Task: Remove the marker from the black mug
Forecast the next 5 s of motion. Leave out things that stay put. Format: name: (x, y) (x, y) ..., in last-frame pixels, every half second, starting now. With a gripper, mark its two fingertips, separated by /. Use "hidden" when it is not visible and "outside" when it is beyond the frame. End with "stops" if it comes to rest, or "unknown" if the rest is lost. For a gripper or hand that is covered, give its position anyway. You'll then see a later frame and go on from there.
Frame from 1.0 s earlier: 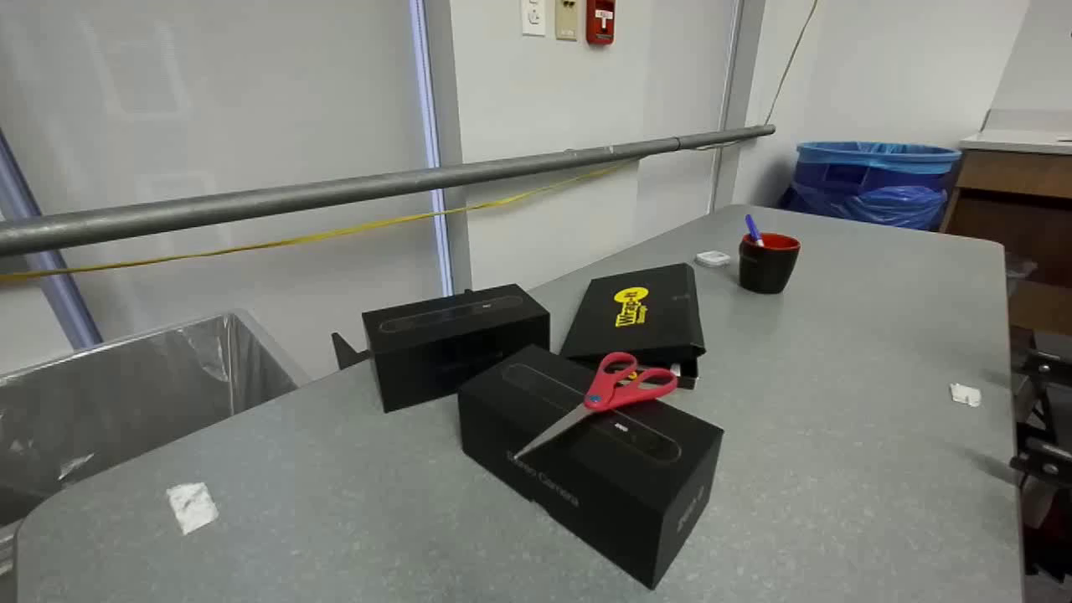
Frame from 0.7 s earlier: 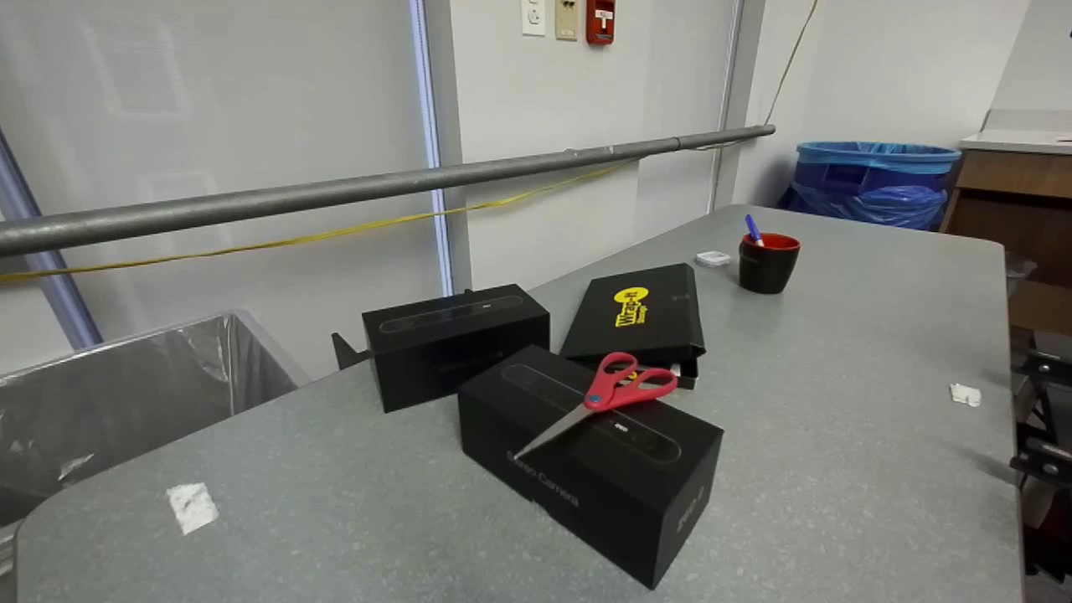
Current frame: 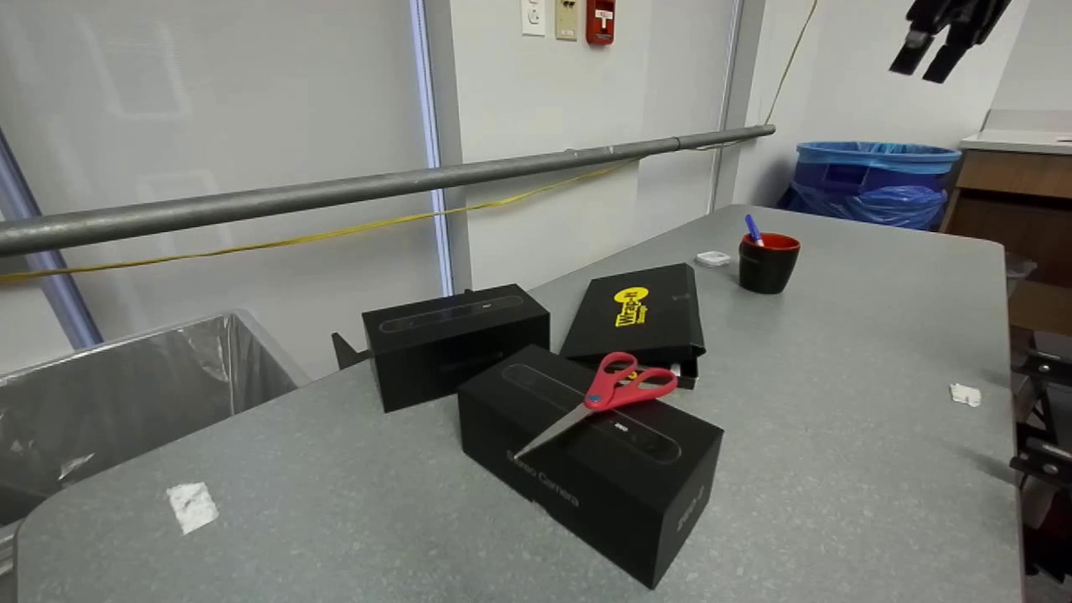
marker with blue cap: (760, 248) (760, 248) (760, 248) (760, 248) (760, 248) (758, 249) (756, 249) (762, 236) (785, 192) (795, 236) (813, 295)
black robot gripper: (900, 70)/(931, 80) (854, 126)/(895, 129) (827, 132)/(871, 136) (761, 184)/(807, 186) (739, 208)/(782, 211) (740, 214)/(769, 216) (741, 220)/(756, 221) (751, 208)/(759, 209) (773, 161)/(782, 163) (766, 202)/(774, 205) (769, 263)/(771, 269)

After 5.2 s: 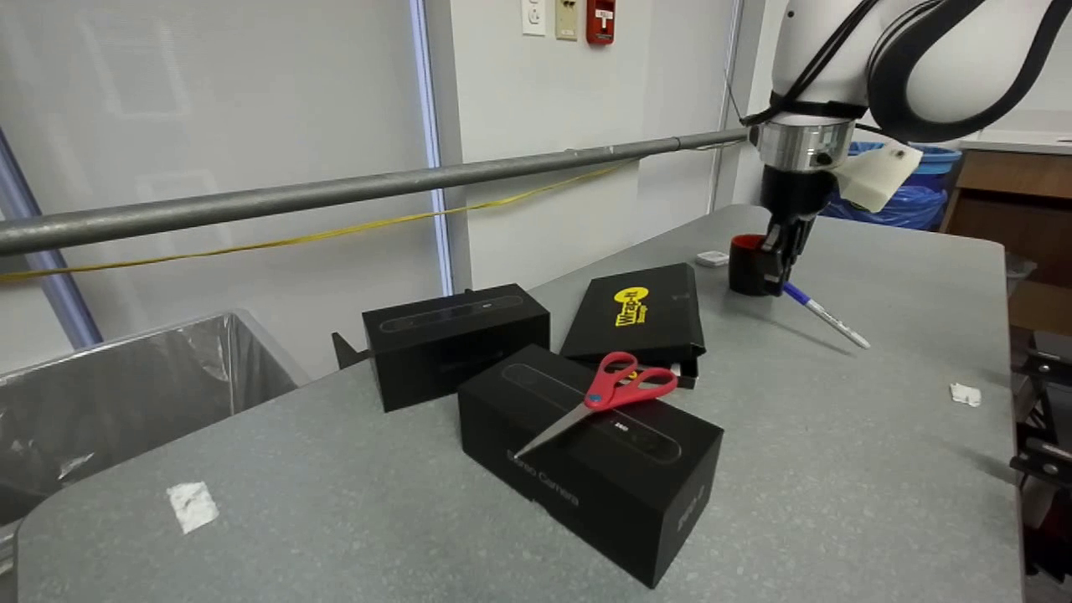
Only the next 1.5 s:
marker with blue cap: (824, 315) (807, 317) (795, 319) (789, 323)
black robot gripper: (775, 285)/(774, 291) (763, 294)/(759, 300) (754, 292)/(745, 303) (755, 286)/(739, 307)

